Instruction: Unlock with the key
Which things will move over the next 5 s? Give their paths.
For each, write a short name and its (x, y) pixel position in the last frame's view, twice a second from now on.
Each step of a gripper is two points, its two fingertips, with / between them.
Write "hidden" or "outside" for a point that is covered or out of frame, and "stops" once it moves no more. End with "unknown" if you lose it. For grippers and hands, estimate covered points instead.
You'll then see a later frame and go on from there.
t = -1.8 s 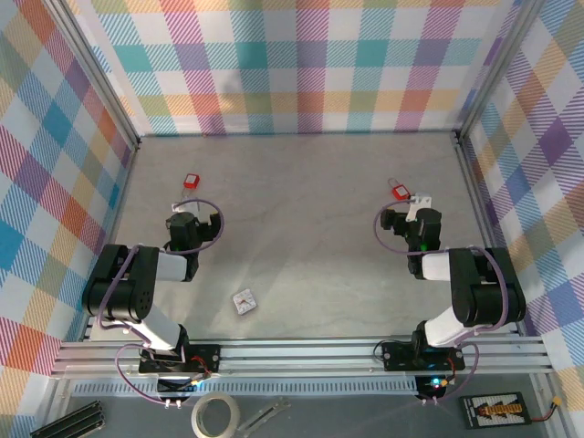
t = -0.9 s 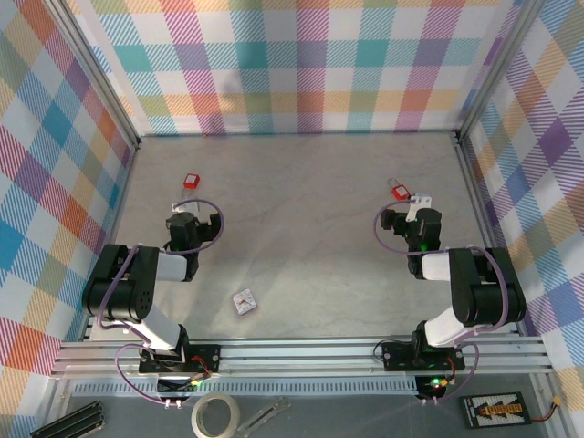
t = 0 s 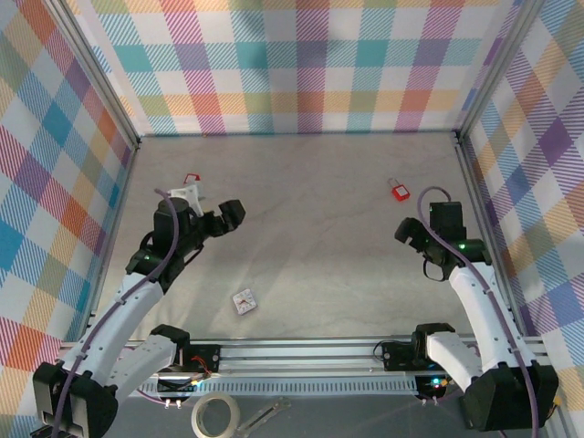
robot's left gripper: (214, 212)/(240, 204) (247, 234)/(273, 231) (252, 237)/(278, 233) (252, 238)/(278, 234) (254, 236)/(280, 232) (291, 236)/(314, 239) (332, 243)/(347, 263) (355, 243)/(363, 264) (361, 237)/(367, 251) (362, 238)/(363, 238) (344, 232)/(344, 232)
robot's right gripper: (406, 231)/(436, 249) (460, 267)/(477, 295) (474, 279)/(483, 298) (471, 286)/(476, 298) (473, 291)/(474, 293) (414, 239)/(414, 241) (365, 227)/(365, 229) (364, 230)/(364, 232) (362, 233)/(363, 234) (362, 234)/(362, 235) (354, 224)/(369, 242)

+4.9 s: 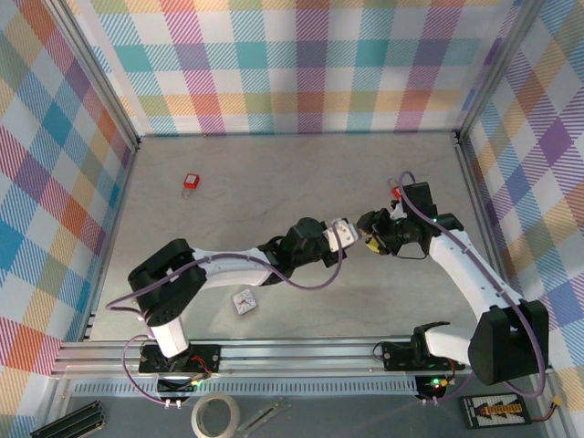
small metal key with ring: hidden hidden (328, 240) (336, 231) (336, 231) (335, 231) (335, 232) (334, 230) (333, 230) (333, 234) (335, 237)
robot's left gripper: (353, 234)/(353, 234) (323, 233)/(323, 233) (323, 236)/(323, 236) (331, 227)/(331, 227) (331, 229)/(331, 229) (330, 229)/(330, 229) (330, 229)/(330, 229) (303, 208)/(318, 217) (203, 181)/(234, 174) (177, 172)/(204, 168) (182, 185)/(202, 181)
robot's right gripper: (356, 229)/(365, 241) (351, 219)/(370, 224) (341, 243)/(348, 239) (338, 236)/(342, 232) (335, 236)/(337, 233) (335, 236)/(336, 235) (336, 236)/(336, 236) (337, 238)/(337, 238) (335, 235)/(336, 235) (338, 242)/(338, 242) (339, 247)/(340, 247)

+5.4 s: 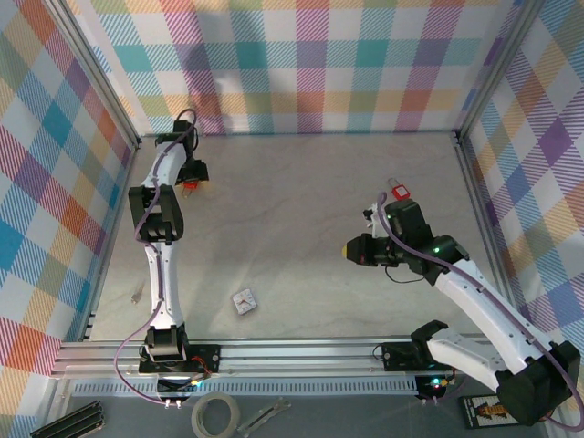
small metal key with ring: hidden hidden hidden hidden (345, 236) (335, 250) (333, 249) (332, 252) (331, 254) (330, 257) (329, 262)
robot's left gripper: (181, 184)/(200, 181) (184, 182)/(197, 180) (192, 186)/(201, 184) (272, 192)/(278, 199) (312, 226)/(312, 239) (322, 240)/(320, 253) (323, 242)/(322, 255) (323, 243)/(321, 256) (323, 244)/(321, 257) (322, 248)/(320, 261) (320, 249)/(318, 262)
robot's right gripper: (344, 252)/(345, 252) (348, 255)/(349, 255) (350, 250)/(350, 250) (361, 225)/(362, 225) (349, 246)/(350, 246) (342, 255)/(343, 255) (340, 254)/(340, 254) (340, 259)/(340, 259) (338, 259)/(339, 259) (336, 261)/(337, 261) (332, 263)/(333, 263)

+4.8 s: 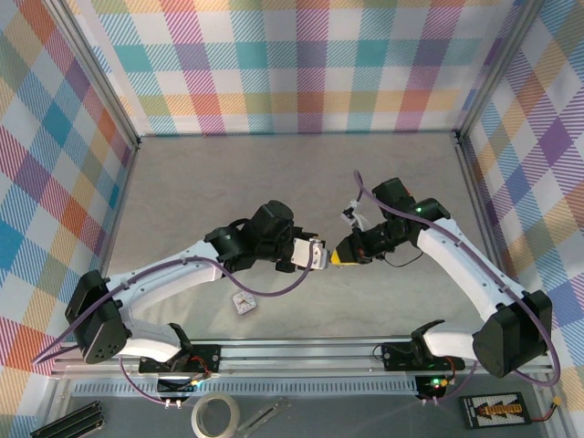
red padlock: hidden hidden hidden hidden hidden (315, 268) (314, 271) (314, 272) (314, 274) (313, 272) (310, 228)
robot's left gripper: (320, 247)/(318, 260) (320, 259)/(316, 272) (321, 264)/(318, 277) (321, 254)/(320, 267) (330, 255)/(329, 268) (319, 262)/(318, 275) (317, 264)/(316, 278) (316, 267)/(315, 280) (317, 267)/(315, 281) (315, 269)/(314, 281) (309, 228)/(314, 239)
robot's right gripper: (333, 261)/(334, 262) (333, 268)/(333, 268) (327, 271)/(327, 271) (326, 261)/(327, 261) (335, 243)/(341, 251) (343, 246)/(354, 244) (331, 268)/(337, 254) (322, 276)/(325, 265) (319, 275)/(320, 269) (318, 272)/(319, 271) (327, 248)/(340, 235)

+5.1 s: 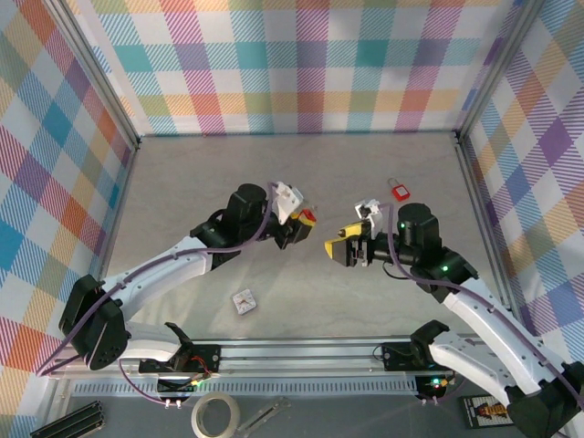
red padlock: (308, 214) (309, 192) (308, 219) hidden hidden hidden hidden (309, 281) (309, 281) (309, 281) (316, 276)
robot's left gripper: (307, 215)/(313, 224) (306, 195)/(315, 199) (304, 219)/(312, 227) (320, 241)/(324, 252) (327, 268)/(330, 279) (329, 276)/(330, 288) (320, 268)/(317, 298) (277, 211)/(299, 238) (232, 203)/(266, 212) (216, 214)/(252, 221) (216, 214)/(251, 222)
robot's right gripper: (326, 244)/(338, 233) (308, 250)/(319, 241) (339, 236)/(360, 231) (359, 239)/(381, 239) (364, 241)/(387, 241) (365, 243)/(388, 243) (366, 242)/(389, 243) (368, 237)/(391, 239) (305, 286)/(325, 270) (306, 294)/(317, 272) (312, 284)/(318, 275)

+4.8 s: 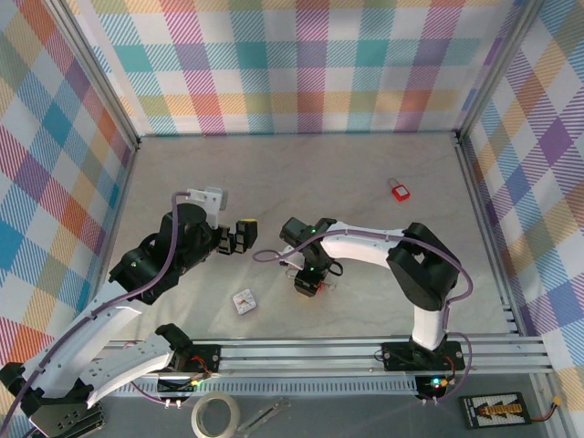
red padlock: (309, 281) (326, 269) stops
robot's left gripper: (216, 214)/(251, 221) (216, 214)/(252, 222) (218, 217)/(253, 224) (210, 229)/(245, 230) (164, 260)/(200, 245) (152, 274)/(185, 254) (139, 281)/(163, 260) (134, 304)/(150, 284) (127, 308)/(137, 290) (129, 306)/(137, 291) (134, 302)/(138, 295)
robot's right gripper: (308, 289)/(316, 272) (322, 270)/(331, 266) (317, 266)/(334, 266) (308, 244)/(335, 247) (321, 246)/(350, 242) (326, 249)/(354, 245) (325, 251)/(353, 246) (324, 253)/(352, 249) stops

